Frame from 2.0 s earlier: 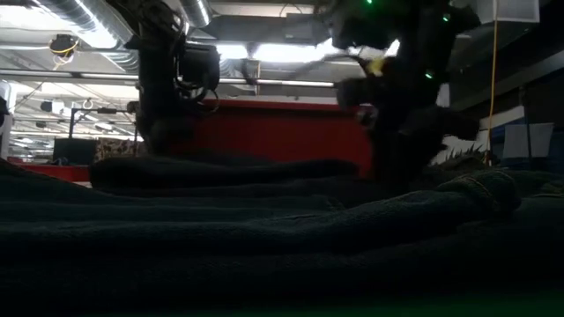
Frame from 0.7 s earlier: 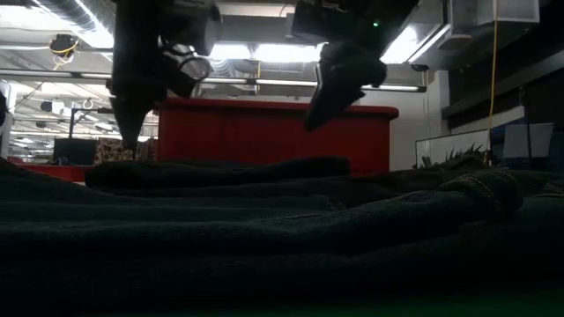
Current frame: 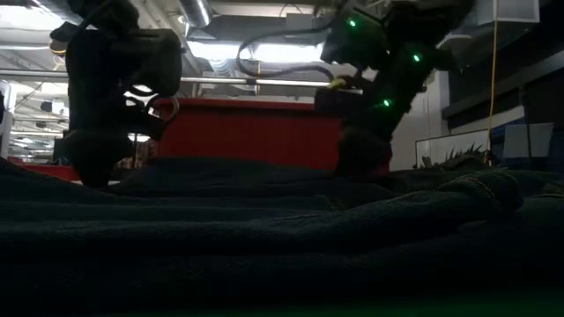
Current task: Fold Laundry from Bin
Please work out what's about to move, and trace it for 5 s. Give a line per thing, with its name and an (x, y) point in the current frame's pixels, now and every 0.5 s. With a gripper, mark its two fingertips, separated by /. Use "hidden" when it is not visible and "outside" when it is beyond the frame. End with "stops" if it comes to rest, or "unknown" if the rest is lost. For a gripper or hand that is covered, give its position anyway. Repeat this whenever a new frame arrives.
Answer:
left gripper: (93, 194)/(100, 192) (70, 193)/(80, 191) (120, 128)/(125, 126) (123, 145)/(128, 143) (126, 162)/(132, 160) (122, 155)/(128, 153) (112, 131)/(119, 130) (22, 159)/(23, 155) outside outside outside
right gripper: (346, 187)/(354, 187) (354, 191)/(363, 191) (311, 154)/(316, 153) (316, 169)/(322, 168) (321, 183)/(328, 183) (319, 172)/(326, 172) (313, 144)/(320, 143) (344, 111)/(351, 113) (382, 91)/(389, 95) (389, 87)/(397, 92) (389, 87)/(397, 92)

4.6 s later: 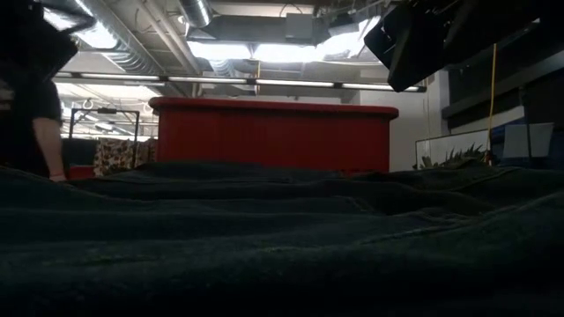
dark blue jeans: (282, 240) (281, 240) (280, 240) (273, 235) (249, 213) (246, 198) (261, 194) (275, 190) (302, 187) (333, 184) (364, 181)
right gripper: (389, 87)/(397, 92) (389, 87)/(397, 92) (389, 87)/(397, 92) (386, 74)/(392, 78) outside outside outside outside outside outside outside

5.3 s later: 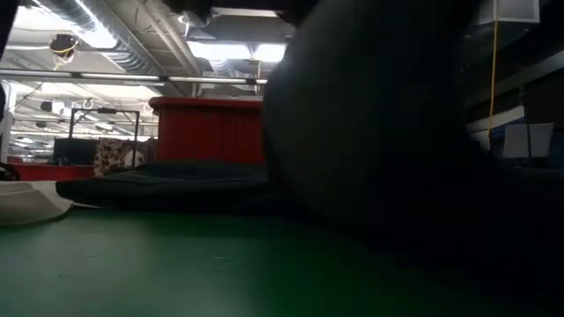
dark blue jeans: (388, 167) (406, 171) (410, 181) (410, 185) (399, 196) stops
left gripper: outside (476, 19)/(476, 13) (513, 56)/(513, 51) (527, 67)/(527, 58) (513, 73)/(508, 50) (520, 55)/(502, 31) (493, 62)/(487, 44) (441, 71)/(449, 57) (429, 94)/(434, 78) (434, 90)/(439, 73) (438, 86)/(444, 68)

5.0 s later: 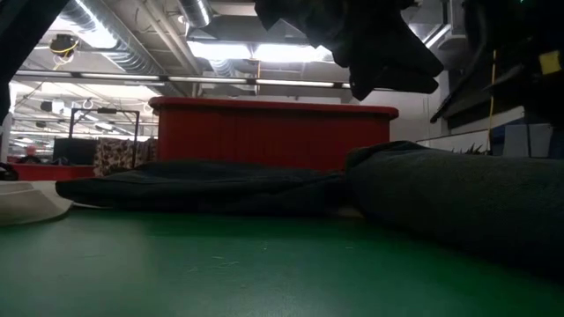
left gripper: (438, 86)/(444, 68) (442, 88)/(448, 68) (445, 89)/(451, 69) (449, 90)/(454, 70) (423, 76)/(429, 56) (398, 63)/(403, 42) (357, 48)/(361, 28) (253, 37)/(262, 32) (176, 67)/(187, 68) (124, 122)/(137, 122) (103, 155)/(116, 154)
right gripper: outside outside outside (555, 180)/(562, 178) (552, 175)/(562, 173) (549, 171)/(560, 169) (538, 166)/(560, 166) (530, 148)/(557, 149) (524, 139)/(549, 139) (517, 138)/(540, 137) (513, 137)/(535, 137)

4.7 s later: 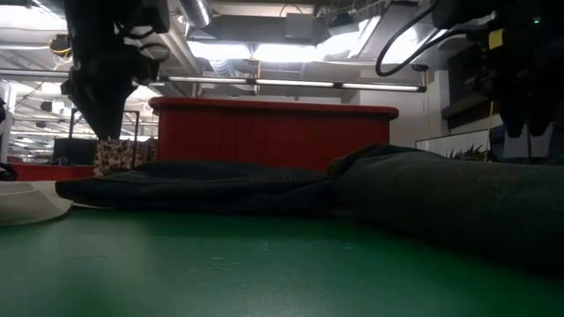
dark blue jeans: (392, 200) (392, 200) (392, 200) (390, 199) (381, 196) (372, 189) (374, 179) (370, 172) (366, 171) (362, 169) (360, 168)
left gripper: (104, 144)/(116, 144) (102, 162)/(116, 161) (100, 180)/(115, 178) (99, 182)/(111, 181) (88, 170)/(97, 168) (104, 127)/(111, 124) (174, 60)/(177, 56) (204, 41)/(207, 36) (200, 39)/(203, 35) (196, 37)/(199, 33) (192, 35)/(194, 30)
right gripper: (514, 137)/(536, 137) (513, 137)/(535, 137) (512, 137)/(534, 137) (512, 137)/(534, 137) (511, 137)/(533, 136) (499, 128)/(521, 126) (480, 110)/(501, 107) outside outside (225, 42)/(227, 35) (230, 45)/(233, 40)

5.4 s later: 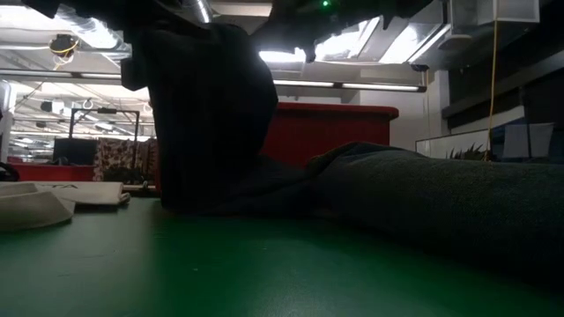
dark blue jeans: (360, 167) (377, 170) (396, 175) (416, 181) (437, 187) (445, 192) stops
left gripper: (188, 33)/(190, 28) (229, 20)/(231, 16) (288, 35)/(289, 30) (359, 68)/(360, 63) (430, 101)/(432, 96) (453, 119)/(461, 109) (445, 102)/(456, 86) (408, 78)/(416, 61) (342, 74)/(348, 61) (314, 89)/(320, 79) (318, 95)/(324, 85)
right gripper: (236, 48)/(238, 44) (263, 21)/(264, 18) (296, 35)/(299, 31) (334, 74)/(338, 72) (372, 114)/(377, 112) (388, 132)/(397, 130) (420, 108)/(434, 108) (472, 84)/(484, 84) (478, 106)/(486, 106) (478, 128)/(483, 127) (486, 148)/(493, 147)

